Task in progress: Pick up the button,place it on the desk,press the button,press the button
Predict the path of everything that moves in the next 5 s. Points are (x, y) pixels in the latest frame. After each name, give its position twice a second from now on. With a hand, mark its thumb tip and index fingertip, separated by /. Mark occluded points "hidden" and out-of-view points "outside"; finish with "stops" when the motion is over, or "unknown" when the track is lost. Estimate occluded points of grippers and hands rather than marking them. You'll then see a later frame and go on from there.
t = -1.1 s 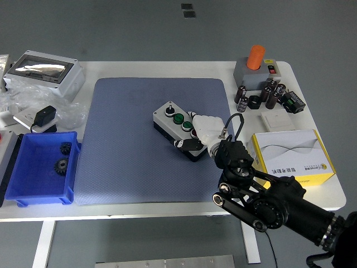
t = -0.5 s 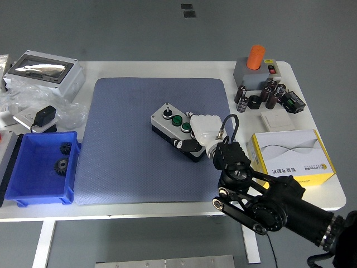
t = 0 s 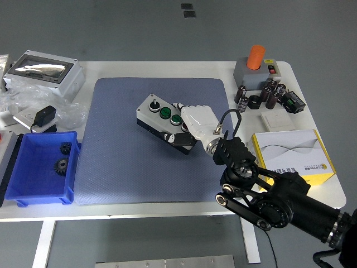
grey push-button box: (167, 123) (145, 143) (143, 152) (147, 152) (147, 152) (147, 154) (148, 153) (150, 151) stops
white five-fingered robot hand: (162, 135)/(173, 104) (144, 157)/(143, 123) (144, 166)/(138, 133) (148, 166)/(141, 133) (148, 166)/(141, 134) (148, 168)/(142, 136) (149, 167)/(143, 135) (151, 166)/(144, 133) (154, 169)/(143, 130) (159, 163)/(146, 118) (165, 147)/(157, 97)

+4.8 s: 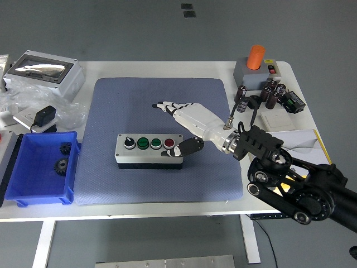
white five-fingered robot hand: (162, 154)/(153, 106) (170, 135)/(163, 84) (176, 142)/(166, 126) (175, 146)/(165, 141) (181, 147)/(170, 141) (176, 125)/(163, 119) (185, 105)/(175, 94) (221, 90)/(238, 54) (270, 67)/(278, 52) (286, 67)/(289, 53) (288, 62)/(291, 48)

